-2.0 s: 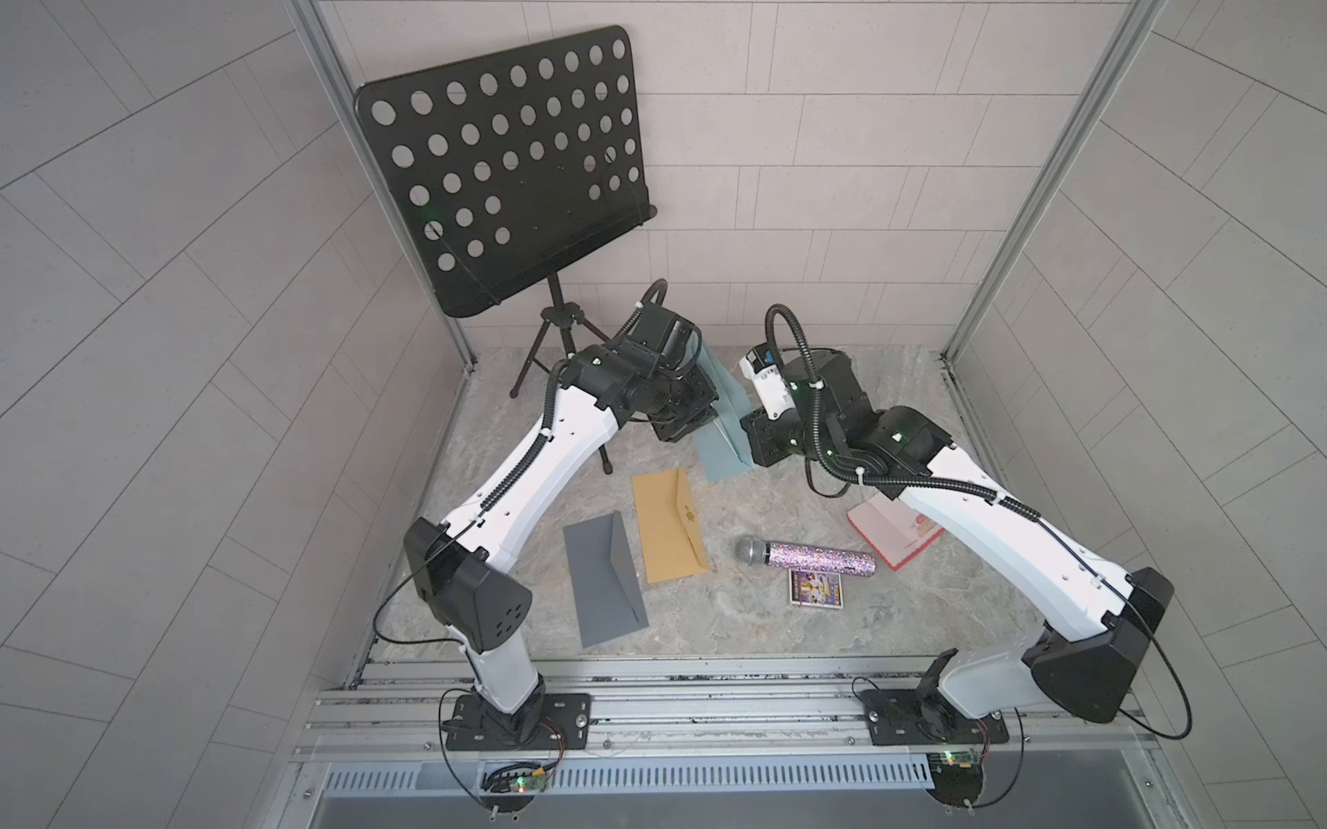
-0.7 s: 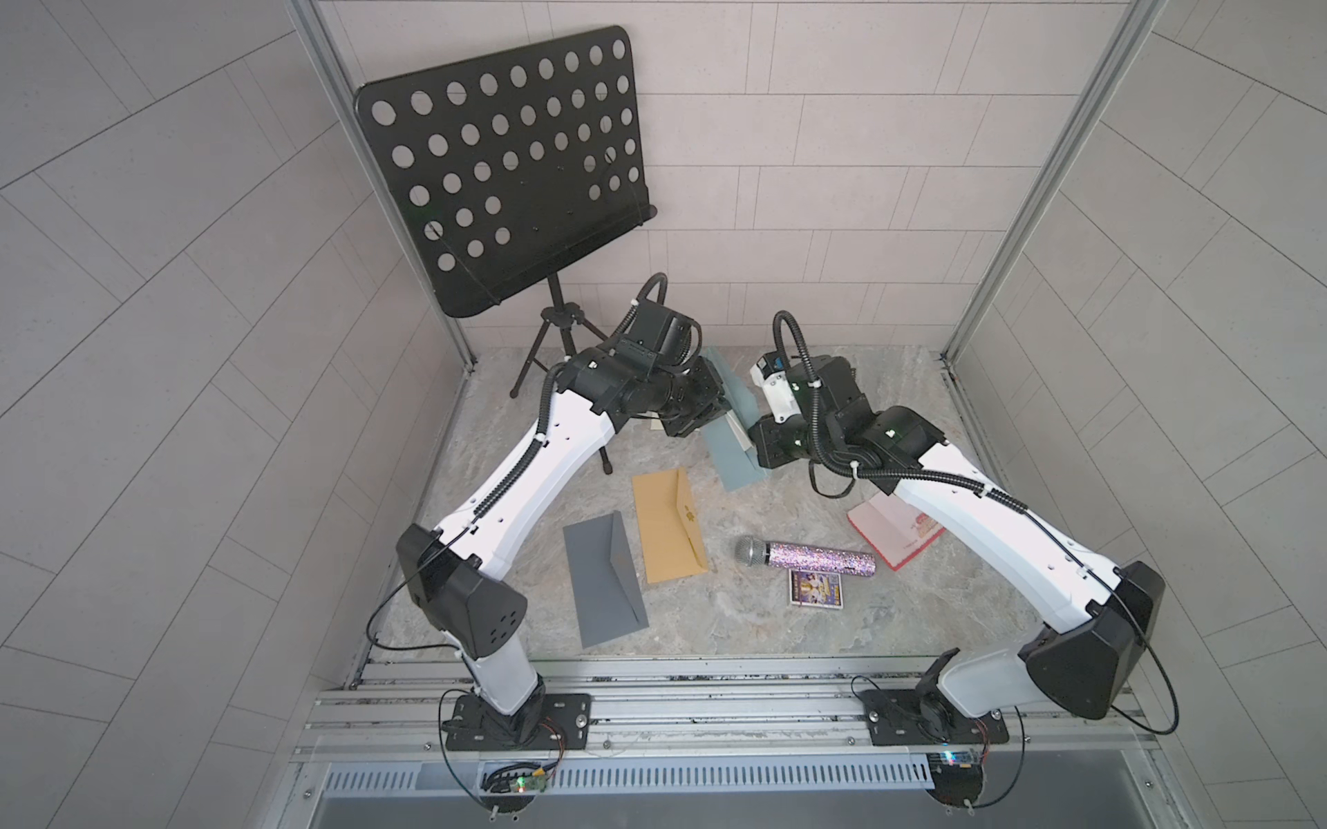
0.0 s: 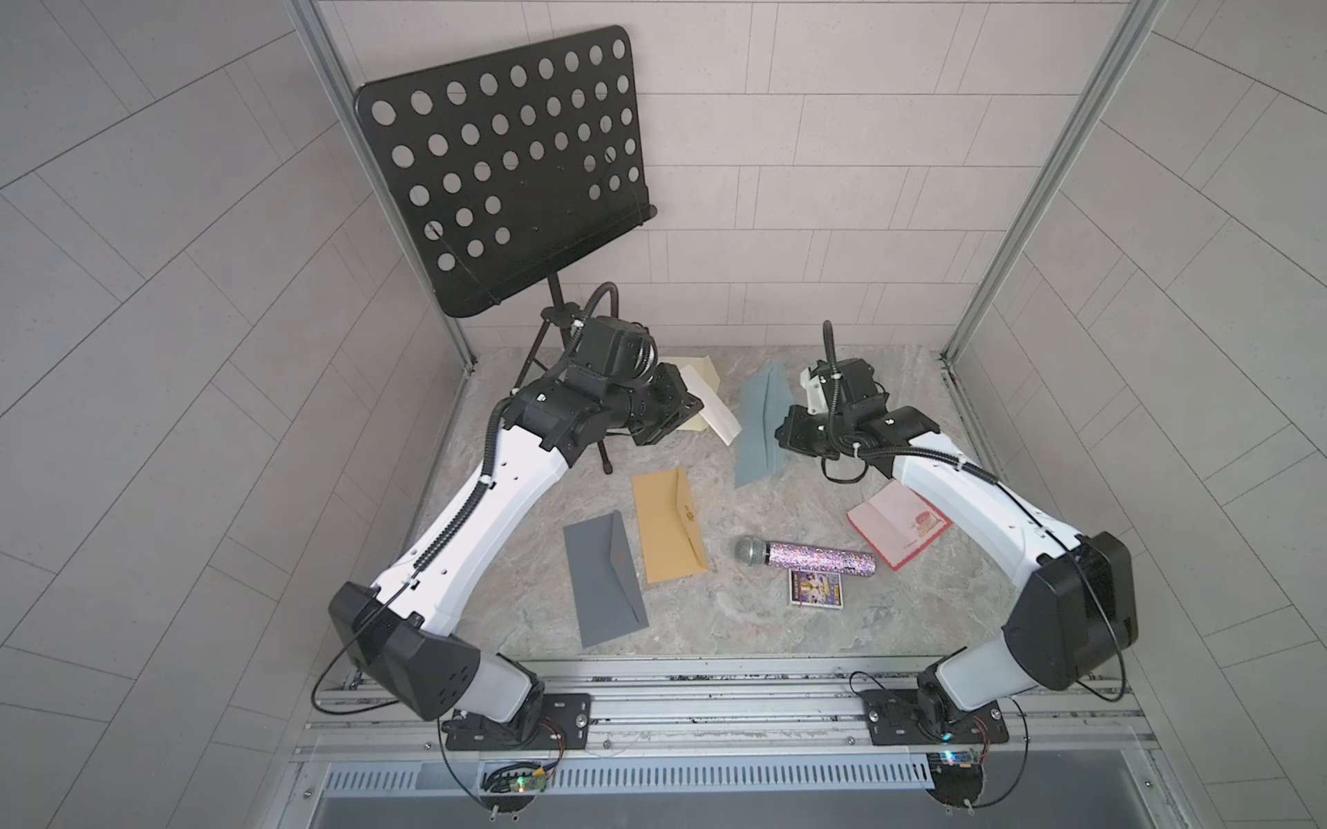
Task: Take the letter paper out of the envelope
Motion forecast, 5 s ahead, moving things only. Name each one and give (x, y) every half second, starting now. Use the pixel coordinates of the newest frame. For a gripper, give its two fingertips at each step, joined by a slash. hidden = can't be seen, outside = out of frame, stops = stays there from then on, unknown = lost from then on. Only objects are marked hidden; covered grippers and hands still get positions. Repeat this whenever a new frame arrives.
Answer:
light blue envelope: (761, 425) (744, 454) (732, 475) stops
cream and tan letter paper: (709, 406) (696, 430) (686, 443) (686, 428) (688, 412) (700, 395) (709, 385) (711, 388) stops
left gripper: (703, 402)/(701, 406) (690, 426)/(688, 430) (680, 440)/(678, 444) (680, 425)/(678, 429) (682, 410)/(680, 414) (696, 393)/(694, 397) (702, 384)/(700, 389) stops
right gripper: (775, 431)/(775, 435) (765, 456)/(766, 460) (758, 464)/(763, 471) (763, 425)/(779, 443) (765, 392)/(788, 418) (746, 390)/(760, 417) (737, 388)/(745, 415) stops

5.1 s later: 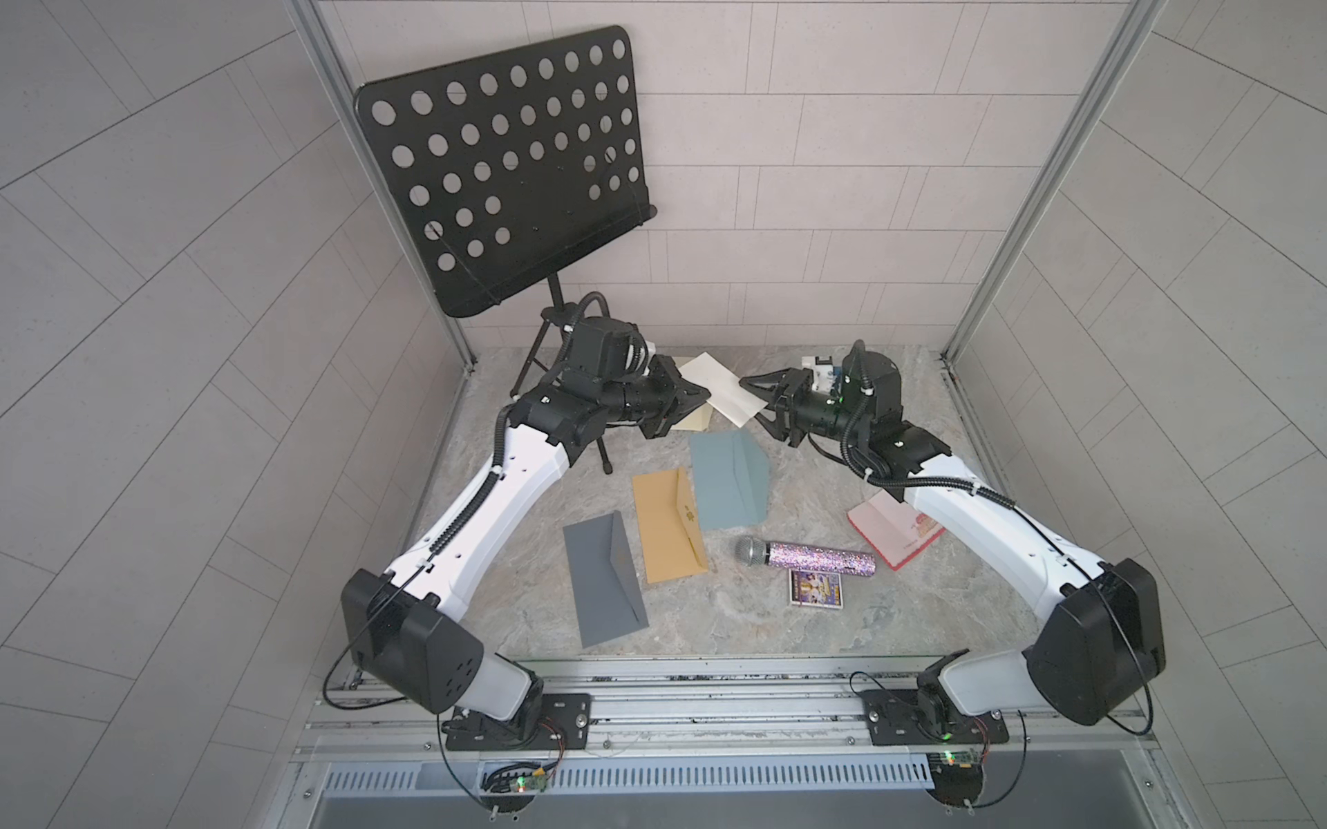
cream and tan letter paper: (721, 390) (720, 390) (731, 391) (739, 412) (727, 424) (721, 420) (729, 410) (712, 383) (715, 373) (718, 367) (734, 367)
left gripper: (711, 390)/(709, 394) (715, 383)/(713, 389) (717, 373)/(700, 412) (693, 371)/(682, 429) (696, 387)/(689, 442) (694, 409)/(690, 433) (690, 405)/(688, 410) (678, 361)/(676, 365) (681, 354)/(679, 358) (685, 350)/(683, 354) (688, 361)/(686, 365)
right gripper: (738, 381)/(755, 414) (726, 387)/(744, 418) (732, 391)/(737, 402) (746, 423)/(746, 428) (742, 439)/(745, 443) (727, 435)/(731, 442) (730, 435)/(742, 439) (778, 414)/(815, 402) (748, 390)/(765, 411) (728, 371)/(738, 408) (728, 369)/(734, 377)

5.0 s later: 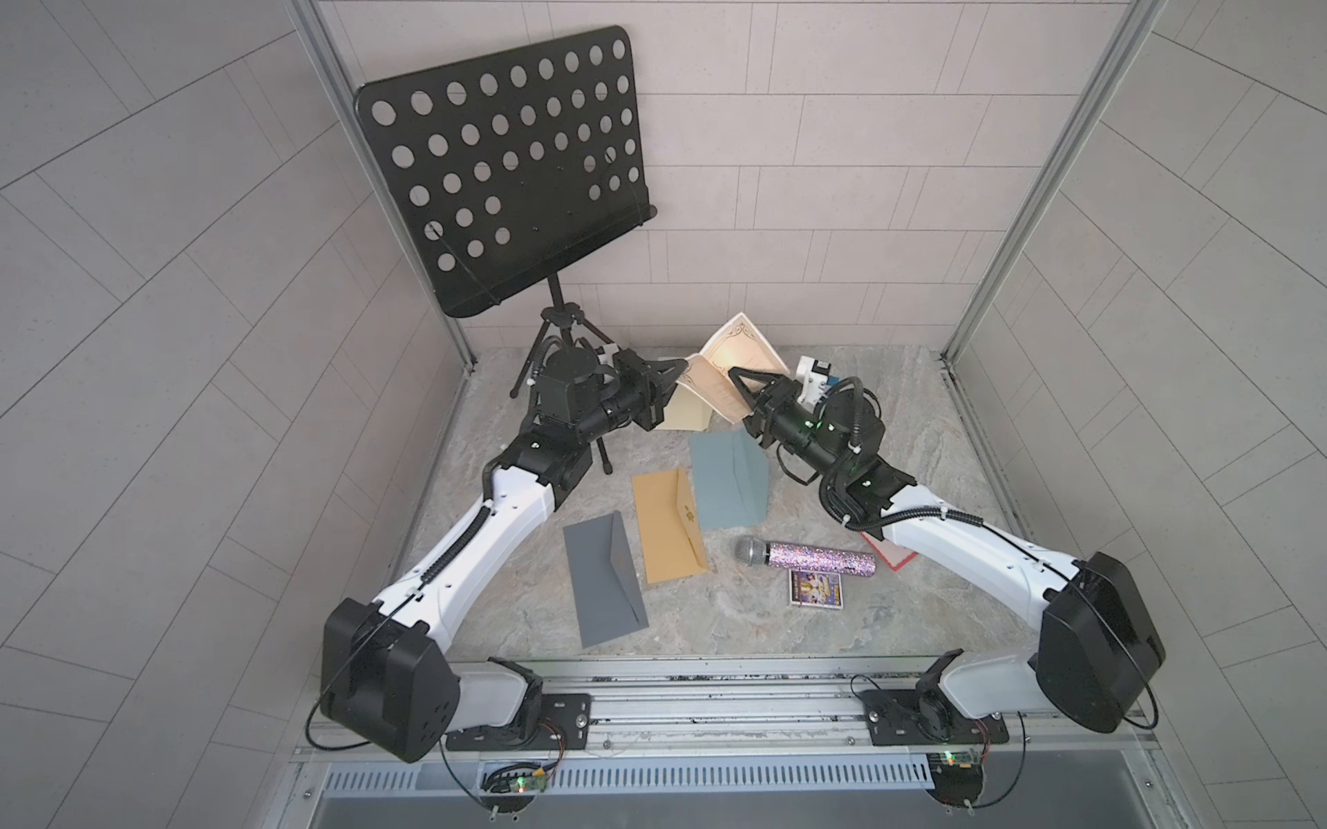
cream and tan letter paper: (734, 367) (734, 375) (740, 375) (794, 434) (808, 470) (810, 483) (804, 485) stops
left gripper: (688, 361)/(686, 365) (687, 363)/(685, 367) (690, 371)/(688, 377) (682, 419)/(661, 455) (675, 454)/(647, 490) (672, 463)/(645, 497) stops
right gripper: (728, 369)/(734, 377) (734, 373)/(738, 379) (742, 371)/(746, 377) (798, 426)/(800, 432) (804, 449)/(806, 455) (802, 463)/(806, 468) (797, 468)/(802, 472) (803, 463)/(807, 467) (806, 464)/(810, 470) (815, 465)/(834, 469) (815, 450)/(830, 455)

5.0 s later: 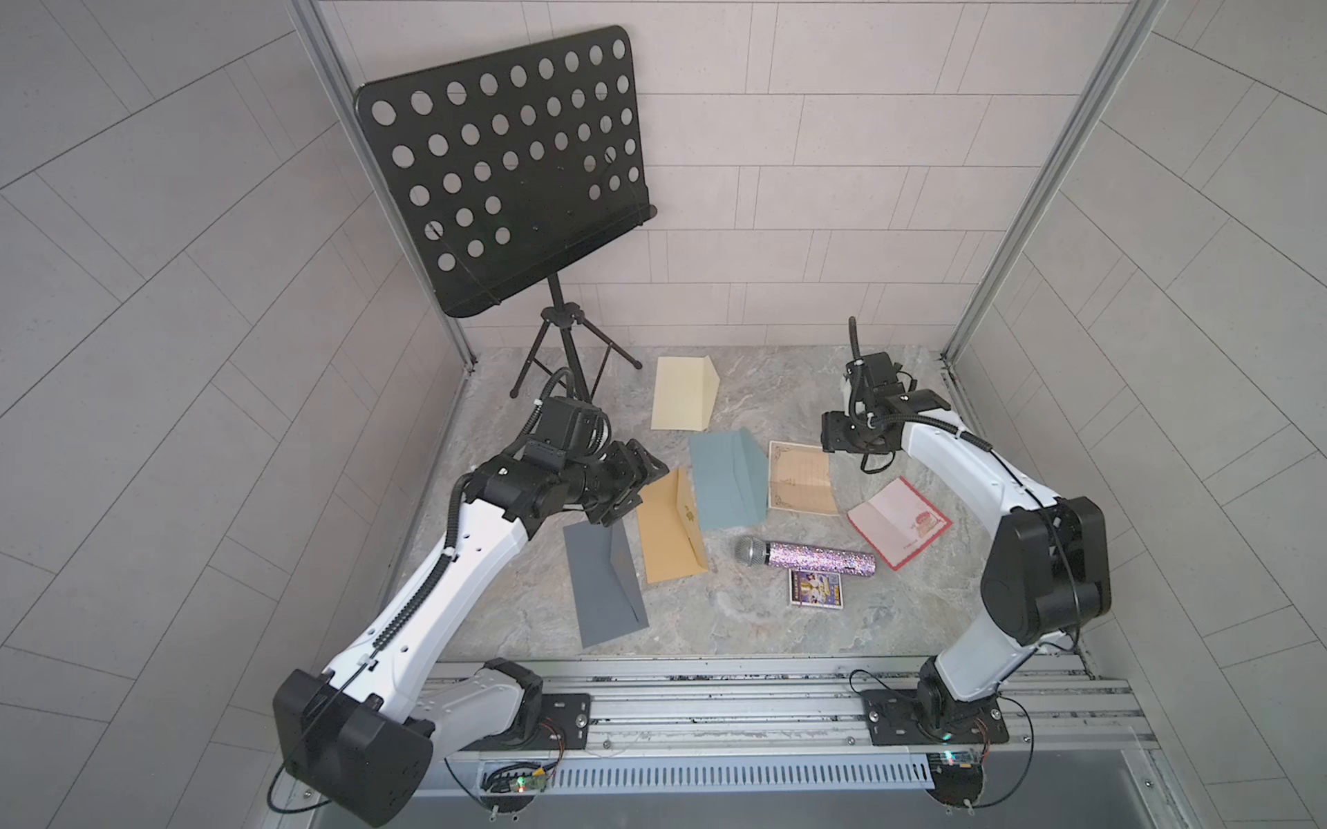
orange envelope: (670, 524) (670, 524) (670, 524) (671, 524) (678, 514) (691, 440) (702, 412) stops
left gripper: (670, 468)/(643, 499) (637, 526)/(608, 553) (627, 531)/(600, 558) (621, 534)/(596, 561) (629, 526)/(602, 551) (646, 477)/(623, 505) (683, 419)/(663, 443) (711, 388)/(694, 411) stops
right gripper: (823, 446)/(838, 450) (707, 518)/(724, 524) (683, 533)/(699, 536) (669, 542)/(680, 542) (680, 523)/(684, 526) (711, 439)/(712, 444) (726, 407)/(726, 412) (734, 400)/(734, 404) (731, 399)/(731, 403) (723, 401)/(723, 405) (717, 403)/(717, 407)

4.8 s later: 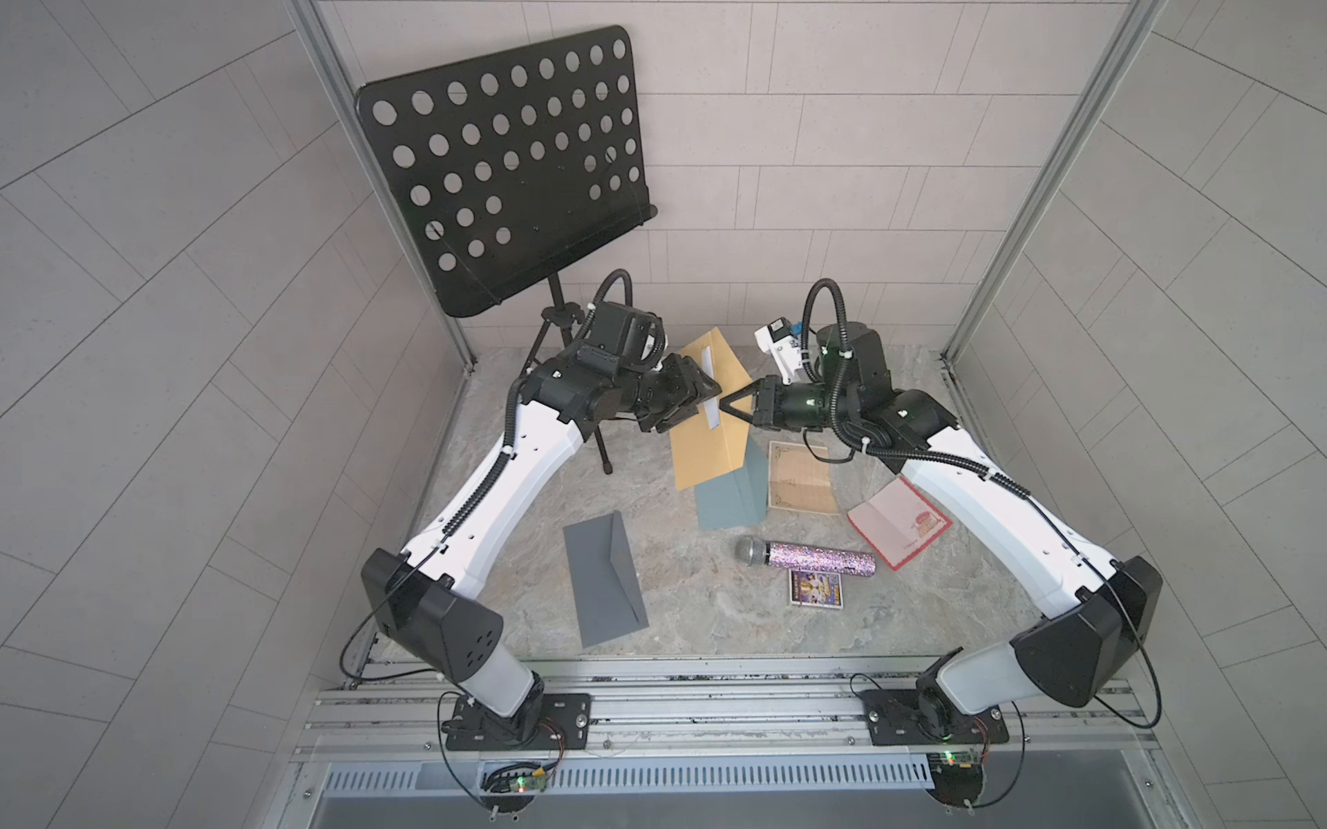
orange envelope: (709, 408) (706, 414) (706, 415) (707, 412) (711, 413) (712, 414) (711, 414) (710, 424) (711, 433) (726, 437) (729, 448)
white letter paper: (703, 392) (701, 396) (701, 397) (700, 397) (700, 403) (700, 408) (699, 410) (693, 418) (691, 417) (707, 383) (660, 385)
left gripper: (721, 390)/(701, 412) (717, 393)/(702, 409) (713, 396)/(705, 406) (709, 402)/(706, 407) (707, 411)/(705, 415) (707, 415)/(705, 419) (707, 417)/(705, 421) (699, 423)/(697, 427) (696, 420)/(694, 424) (707, 388)/(705, 392) (660, 393)/(658, 397)
right gripper: (717, 402)/(717, 406) (716, 404)/(716, 408) (715, 404)/(715, 408) (715, 404)/(715, 408) (714, 408)/(714, 412) (711, 411)/(711, 415) (707, 412)/(707, 417) (707, 421)/(707, 425) (711, 427)/(711, 432) (734, 427)/(734, 431) (738, 437)/(739, 441)

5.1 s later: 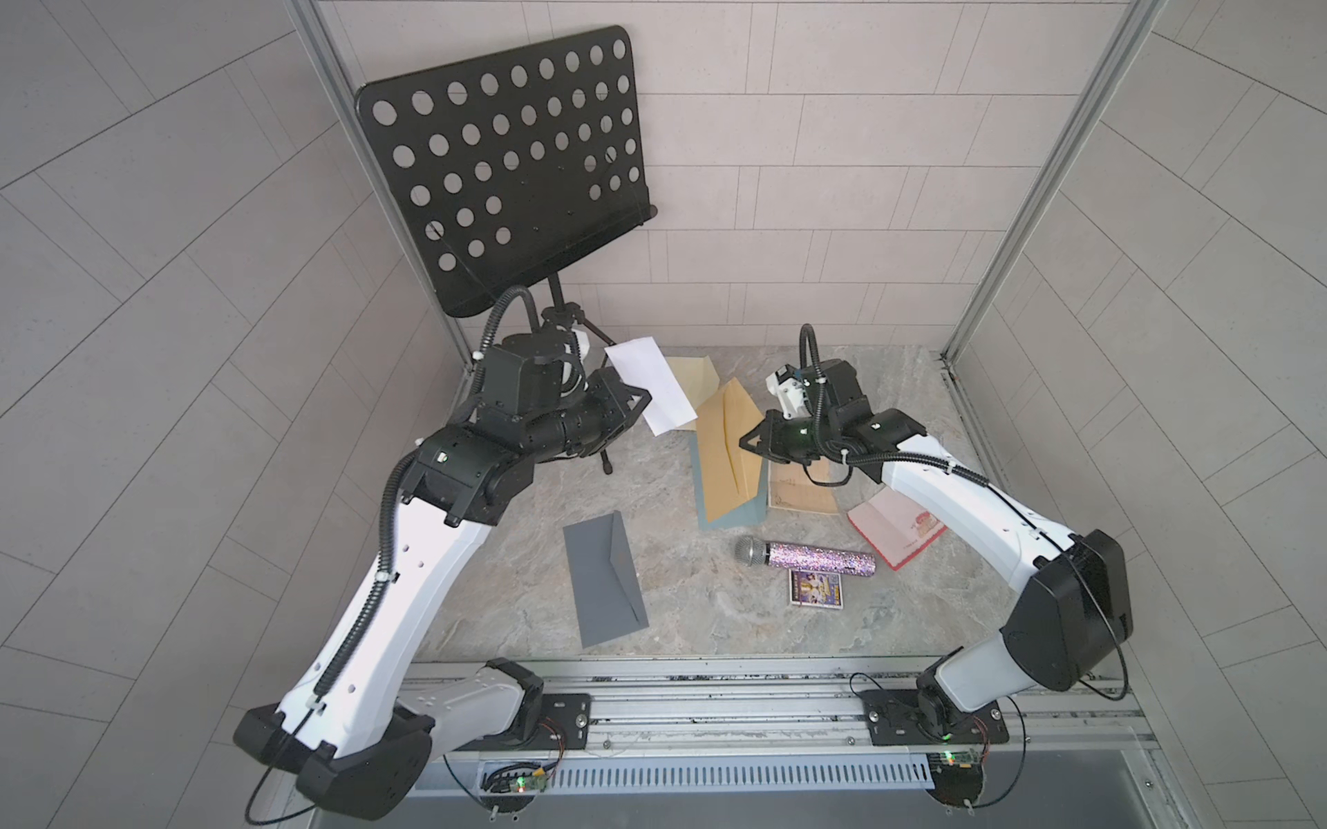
orange envelope: (730, 450) (676, 487) (657, 491) stops
white letter paper: (651, 385) (616, 464) (608, 473) (616, 473) (637, 427) (676, 388) (693, 375) (697, 373) stops
left gripper: (651, 394)/(649, 398) (616, 470)/(614, 475) (610, 481)/(608, 485) (618, 479)/(616, 483) (639, 433)/(637, 437) (676, 392)/(674, 396) (693, 381)/(690, 385) (695, 377)/(693, 381) (697, 377)/(695, 381) stops
right gripper: (738, 439)/(740, 444) (682, 470)/(684, 475) (672, 479)/(674, 483) (678, 475)/(690, 479) (711, 396)/(730, 410) (734, 379)/(759, 406) (744, 369)/(753, 396) (742, 365)/(746, 388) (738, 369)/(744, 393) (735, 371)/(743, 399) (724, 371)/(741, 403)

